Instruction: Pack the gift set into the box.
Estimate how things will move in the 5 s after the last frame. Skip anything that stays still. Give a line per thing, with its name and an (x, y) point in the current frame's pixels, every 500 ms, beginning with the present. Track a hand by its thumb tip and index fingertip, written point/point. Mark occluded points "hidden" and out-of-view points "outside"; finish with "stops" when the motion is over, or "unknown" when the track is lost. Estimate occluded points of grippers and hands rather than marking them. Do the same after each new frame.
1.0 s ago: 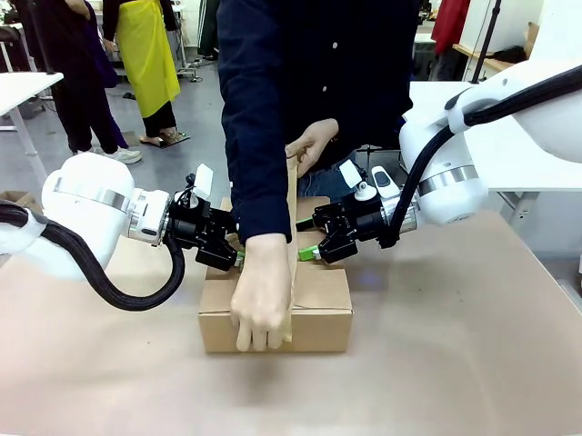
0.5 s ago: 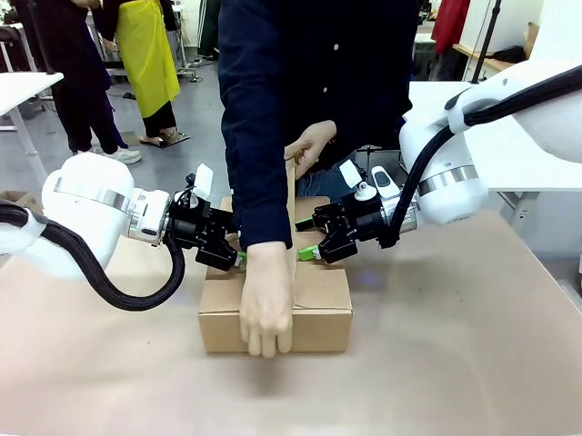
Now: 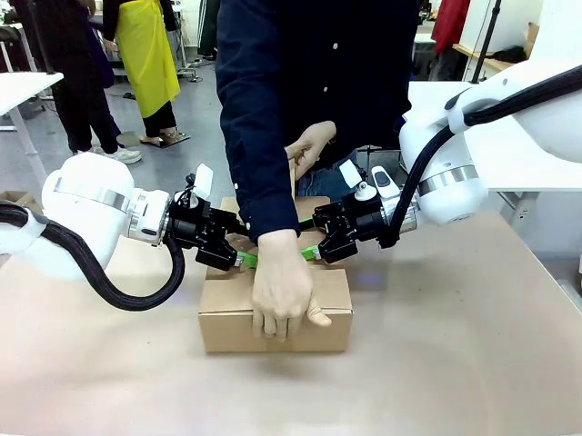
hand on the left: (328, 323)/(293, 335) (319, 278)/(293, 329) (316, 234)/(292, 282) (306, 216)/(290, 261) (311, 197)/(287, 240) (312, 190)/(287, 230) (305, 184)/(289, 215) (297, 178)/(291, 200) (282, 185)/(278, 203) (261, 202)/(254, 216) outside
hand on the right: (284, 155)/(295, 179) (280, 159)/(294, 180) (281, 158)/(291, 182) (282, 161)/(293, 182) (284, 148)/(291, 166) (293, 170)/(297, 186) (291, 168)/(300, 186) (289, 167)/(303, 185) outside outside outside

